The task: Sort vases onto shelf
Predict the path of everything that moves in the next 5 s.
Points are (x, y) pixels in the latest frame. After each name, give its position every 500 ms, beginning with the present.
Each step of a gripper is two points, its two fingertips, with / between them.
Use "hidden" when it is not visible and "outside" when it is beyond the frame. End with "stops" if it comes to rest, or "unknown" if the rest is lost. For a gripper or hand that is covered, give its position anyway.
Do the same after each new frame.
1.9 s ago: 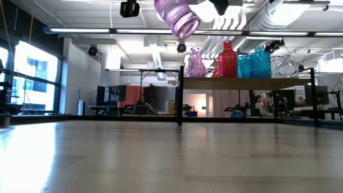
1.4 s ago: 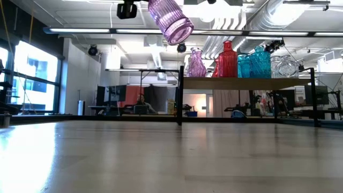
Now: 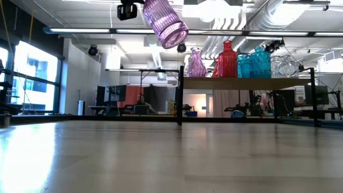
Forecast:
purple ribbed glass vase: (162, 19) (164, 18) (171, 13) (178, 8) (180, 8) (183, 10) (196, 5) (216, 1) (237, 1) (258, 1) (277, 2)
robot's left gripper: (147, 1)/(147, 0) (148, 1)/(148, 1) outside outside outside outside outside stops
robot's right gripper: outside outside/(168, 8) outside/(166, 18) (159, 0)/(167, 21) (162, 7)/(168, 22) (163, 8)/(169, 24) (174, 3)/(180, 20) outside outside outside outside

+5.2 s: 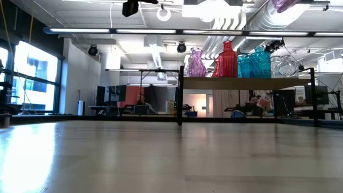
purple ribbed glass vase: (284, 2) (285, 5) (275, 10) (265, 13) (248, 20) (234, 27) (218, 32) (208, 38) (205, 44) (203, 50) (201, 55)
robot's right gripper: outside/(263, 1) outside/(265, 10) (261, 6)/(259, 21) (252, 8)/(250, 23) (234, 14)/(234, 28) (219, 23)/(223, 36) (208, 29)/(214, 41) (190, 34)/(200, 43) (186, 44)/(199, 50) (189, 51)/(202, 56) (187, 56)/(200, 60)

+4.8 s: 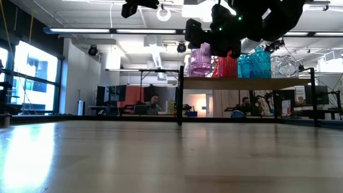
robot's right gripper: (189, 54)/(202, 59) (188, 57)/(201, 62) (188, 61)/(201, 65) (187, 61)/(201, 66) (186, 60)/(203, 66) (187, 55)/(204, 61) (185, 41)/(202, 48) (195, 21)/(212, 26) (218, 2)/(234, 7) (228, 6)/(244, 13) (222, 14)/(233, 25)

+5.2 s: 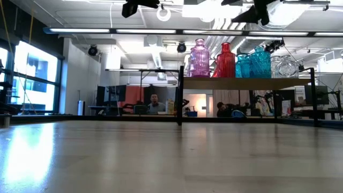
robot's right gripper: (221, 15)/(231, 28) outside/(221, 9) outside/(231, 9) (219, 29)/(231, 38) (216, 42)/(229, 49) (217, 48)/(228, 53) (221, 50)/(230, 54) (221, 50)/(228, 53) (222, 50)/(227, 53) (223, 51)/(228, 53) (226, 49)/(231, 51)

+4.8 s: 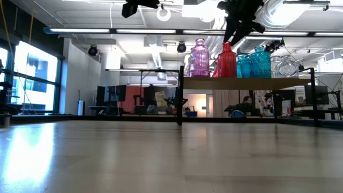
robot's right gripper: (224, 50)/(229, 53) (226, 49)/(231, 51) (226, 49)/(231, 51) (227, 49)/(232, 52) (227, 47)/(232, 50) (236, 38)/(240, 40) (262, 34)/(267, 37) (272, 47)/(277, 49) (269, 61)/(274, 63) (261, 61)/(266, 63) (260, 62)/(266, 63)

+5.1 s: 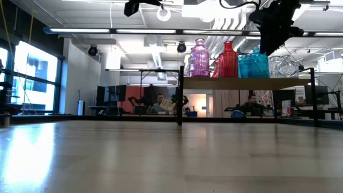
robot's left gripper: (160, 4)/(161, 1) (160, 4)/(161, 1) (160, 6)/(161, 4) outside outside outside (91, 14)/(91, 12) (96, 39)/(96, 37) (97, 58)/(97, 56) (97, 58)/(97, 57) (96, 63)/(95, 62)
robot's right gripper: (261, 62)/(266, 63) (261, 62)/(266, 63) (256, 44)/(261, 46) (257, 17)/(261, 21) (281, 1)/(285, 6) (295, 4)/(297, 10) (292, 20)/(293, 26) (276, 31)/(276, 37) (270, 39)/(269, 46) (259, 60)/(259, 66) (257, 69)/(258, 73)

